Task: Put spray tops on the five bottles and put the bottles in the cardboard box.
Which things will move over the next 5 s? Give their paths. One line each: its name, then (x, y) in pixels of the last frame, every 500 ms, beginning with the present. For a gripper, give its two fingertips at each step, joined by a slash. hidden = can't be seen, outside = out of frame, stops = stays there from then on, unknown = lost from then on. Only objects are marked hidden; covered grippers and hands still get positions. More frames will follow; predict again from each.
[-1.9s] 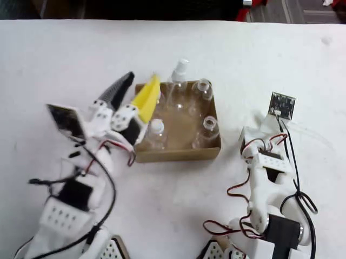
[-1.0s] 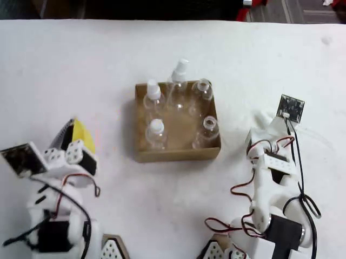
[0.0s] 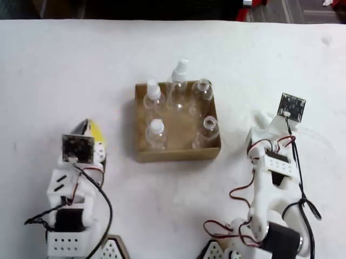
white spray top with tube: (268, 124) (268, 124) (268, 124) (268, 124) (268, 124) (268, 124) (268, 124) hidden (242, 143) (243, 144) (244, 144)
left gripper: (87, 119)/(90, 119) (97, 122)/(101, 123) (98, 128)/(102, 129) (99, 128)/(102, 129) (103, 129)/(106, 129) (105, 129)/(109, 129) stops
right gripper: (267, 139)/(272, 140) (272, 140)/(277, 142) (291, 132)/(300, 135) (304, 112)/(318, 113) (290, 121)/(302, 112) (279, 129)/(290, 112) (279, 129)/(288, 114) (281, 125)/(285, 119) (284, 101)/(289, 95) (278, 87)/(284, 81) (275, 86)/(283, 81)

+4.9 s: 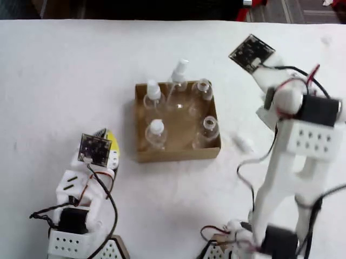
white spray top with tube: hidden hidden (275, 25) (227, 19) (210, 29) (212, 22) (209, 29) (207, 47) (206, 66) (205, 77) (207, 84)
left gripper: (105, 128)/(109, 129) (105, 128)/(109, 129) (111, 129)/(115, 130) stops
right gripper: (273, 90)/(281, 84) (282, 72)/(291, 70) (270, 34)/(285, 35) (219, 19)/(236, 17) (202, 29)/(218, 24) (204, 23)/(221, 18) (201, 29)/(216, 25) (199, 47)/(214, 43) (198, 65)/(212, 61) (198, 75)/(211, 71) (199, 78)/(219, 72)

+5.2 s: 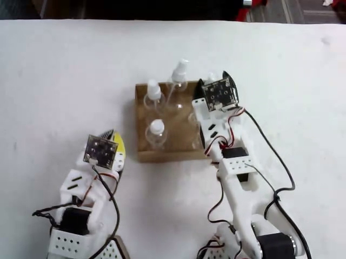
white spray top with tube: (209, 87) hidden hidden (204, 93) stops
white spray top with tube: hidden hidden hidden (244, 144) (244, 144) (244, 144) hidden hidden hidden (267, 95) (274, 84)
right gripper: (201, 79)/(224, 71) (204, 70)/(229, 62) (208, 61)/(235, 53) (256, 82)/(280, 79) (242, 139)/(258, 126) (240, 148)/(253, 136) (242, 144)/(250, 137) (245, 124)/(255, 118) (248, 104)/(260, 99) (258, 84)/(274, 81) (266, 71)/(286, 71)

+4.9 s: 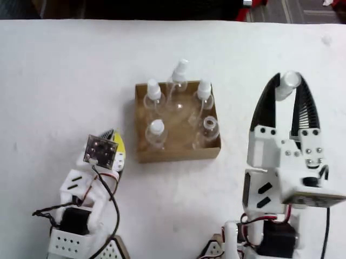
white spray top with tube: (287, 86) (225, 73) (228, 79) (229, 81) (228, 81) (226, 89) (222, 103) (222, 104) (220, 105) (217, 110) (216, 118)
right gripper: (279, 73)/(299, 73) (216, 62)/(235, 60) (220, 68)/(237, 66) (221, 71)/(238, 70) (221, 71)/(237, 71) (219, 79)/(234, 80) (215, 93)/(230, 94) (215, 95)/(230, 96) (212, 94)/(228, 96) (210, 100)/(225, 100) (209, 103)/(229, 102)

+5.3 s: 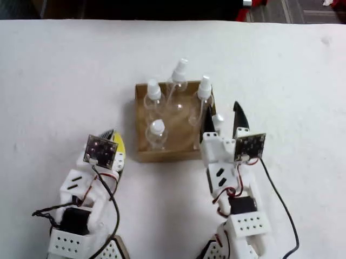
left gripper: (113, 129)/(116, 131) (113, 129)/(116, 131) (113, 129)/(116, 131) (113, 129)/(116, 131) (113, 129)/(116, 131) (113, 129)/(116, 131) (113, 129)/(116, 131) (110, 129)/(113, 130) (104, 127)/(108, 128) (66, 120)/(70, 121) (61, 122)/(66, 124)
right gripper: (209, 104)/(236, 101) (220, 101)/(249, 100) (230, 98)/(261, 99) (243, 94)/(256, 95) (247, 94)/(251, 95) (246, 97)/(249, 98) (244, 100)/(248, 101) (241, 103)/(245, 104) (238, 106)/(243, 106) (259, 134)/(265, 133) (251, 140)/(257, 140)

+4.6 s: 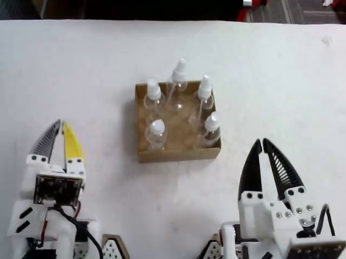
left gripper: (59, 119)/(64, 121) (62, 123)/(66, 124) (82, 128)/(86, 129) (91, 139)/(95, 140) (93, 149)/(96, 150) (94, 158)/(98, 159) (96, 165)/(100, 166) (97, 167)/(101, 168) (97, 166)/(101, 167) (97, 163)/(101, 165) (96, 156)/(99, 157)
right gripper: (258, 139)/(265, 138) (249, 141)/(255, 140) (235, 127)/(240, 127) (225, 138)/(230, 138) (222, 153)/(227, 153) (217, 168)/(222, 169) (211, 179)/(216, 179) (213, 179)/(219, 179) stops

